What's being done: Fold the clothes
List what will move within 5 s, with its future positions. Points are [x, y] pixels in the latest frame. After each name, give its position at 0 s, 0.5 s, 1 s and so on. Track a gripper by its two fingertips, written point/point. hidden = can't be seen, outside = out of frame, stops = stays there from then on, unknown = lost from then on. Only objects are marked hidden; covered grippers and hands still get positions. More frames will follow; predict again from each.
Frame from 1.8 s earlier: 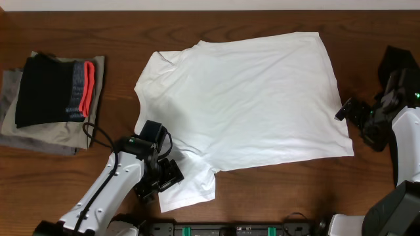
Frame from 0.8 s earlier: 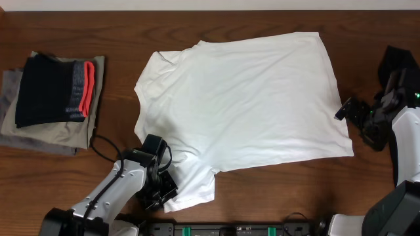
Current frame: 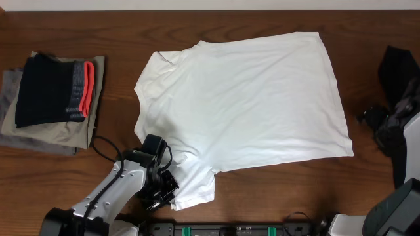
robot's left gripper: [173, 202]/[173, 201] [173, 202]/[173, 201] [173, 202]/[173, 201] [173, 202]/[173, 201] [168, 200]/[168, 199] [165, 198]/[166, 197] [163, 197]/[164, 197] [163, 197]/[164, 197] [161, 195]/[162, 194] [168, 157]/[169, 157] [161, 123]/[161, 122]
robot's right gripper: [360, 123]/[378, 146] [340, 143]/[353, 162] [342, 144]/[355, 162] [344, 152]/[350, 162] [347, 161]/[347, 161] [353, 159]/[353, 160] [350, 147]/[358, 158] [348, 155]/[348, 155] [349, 164]/[349, 164] [362, 151]/[362, 151] [363, 137]/[363, 137]

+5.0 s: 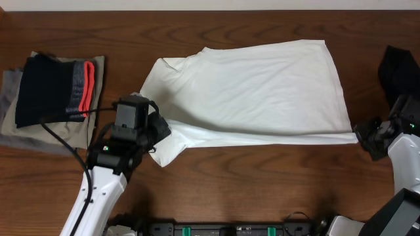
robot's left gripper: [161, 123]/[161, 122] [162, 110]/[162, 109] [157, 99]/[158, 99] [154, 102]/[159, 100] [149, 109]/[168, 102] [178, 127]/[195, 118] [185, 126]/[198, 117] [187, 125]/[196, 119] [193, 119]/[193, 119] [193, 98]/[194, 97] [185, 79]/[197, 74]
robot's right gripper: [363, 137]/[363, 137] [345, 106]/[345, 106] [342, 104]/[342, 104] [346, 97]/[349, 103] [344, 87]/[357, 102] [331, 84]/[347, 97] [324, 86]/[341, 98] [324, 87]/[341, 99] [324, 88]/[341, 99] [324, 89]/[340, 100] [323, 92]/[340, 102]

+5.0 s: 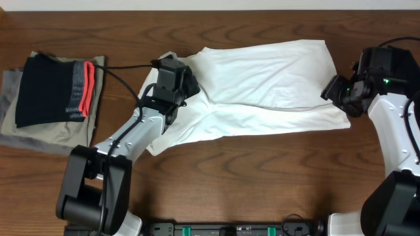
white T-shirt: [243, 96] [243, 96] [243, 96] [243, 96] [243, 96] [244, 102] [250, 109] [252, 117] [251, 121] stops
robot's left gripper: [185, 79]/[197, 74] [174, 104]/[200, 95] [167, 123]/[193, 113] [164, 124]/[178, 120] [168, 122]/[168, 122] [169, 139]/[170, 139] [165, 157]/[165, 156] [162, 169]/[163, 169] [152, 178]/[153, 177] [157, 157]/[158, 157] [160, 161]/[161, 161]
robot's right gripper: [323, 92]/[340, 102] [308, 95]/[325, 105] [311, 103]/[328, 111] [323, 113]/[323, 113] [323, 119]/[323, 119] [327, 124]/[327, 124] [332, 137]/[332, 137] [331, 162]/[331, 162] [339, 171]/[339, 171] [338, 164]/[338, 164] [334, 164]/[334, 164]

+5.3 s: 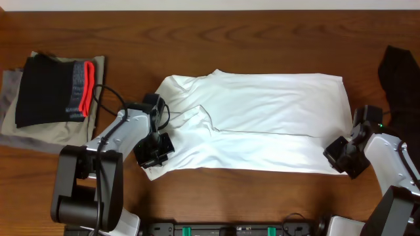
white T-shirt: [251, 123] [244, 130] [241, 133] stops
robot's left gripper: [162, 164]/[163, 164] [156, 182]/[157, 182] [148, 186]/[149, 186] [135, 157]/[155, 146] [137, 86]/[167, 73] [156, 85]/[176, 78] [167, 91]/[183, 82] [170, 97]/[185, 87] [175, 94]/[183, 88] [178, 90]/[180, 89] [172, 90]/[180, 85]
robot's right gripper: [333, 165]/[333, 165] [334, 162]/[334, 162] [339, 165]/[339, 165] [350, 136]/[355, 142] [358, 65]/[375, 79] [326, 77]/[342, 87] [320, 80]/[335, 90] [320, 83]/[335, 92] stops

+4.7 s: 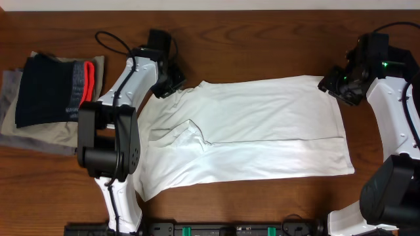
robot's left gripper: [176, 87]/[179, 86] [170, 88]/[182, 80] [170, 83]/[182, 76] [170, 83]/[182, 75] [170, 83]/[182, 75] [170, 83]/[182, 75] [170, 83]/[183, 75] [169, 92]/[184, 82] [175, 92]/[180, 88] stops
robot's right gripper: [320, 84]/[334, 93] [319, 82]/[334, 90] [327, 58]/[342, 65] [327, 70]/[339, 76] [321, 74]/[332, 79] [322, 76]/[328, 78] [324, 78]/[325, 78] [322, 72]/[335, 78] [323, 76]/[333, 80] [323, 72]/[337, 77] [317, 74]/[329, 78]

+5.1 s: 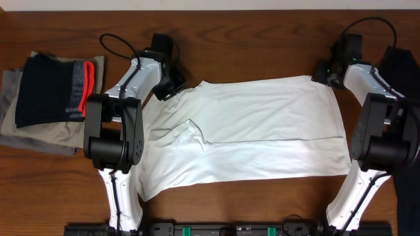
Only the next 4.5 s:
white T-shirt: [240, 134] [240, 135] [240, 135] [240, 137] [237, 147] [235, 154] stops
robot's left gripper: [177, 90]/[179, 89] [177, 90]/[178, 90] [175, 93]/[176, 92] [168, 102]/[169, 102] [156, 122]/[157, 121] [147, 138]/[148, 138] [137, 150]/[150, 148] [153, 138]/[166, 137] [160, 129]/[176, 128] [167, 124]/[186, 123]
robot's right gripper: [315, 73]/[326, 77] [323, 78]/[323, 78] [329, 81]/[329, 81] [334, 90]/[334, 90] [336, 107]/[336, 107] [337, 121]/[337, 121] [326, 122]/[350, 129] [323, 114]/[352, 124] [323, 112]/[352, 121] [319, 109]/[347, 119]

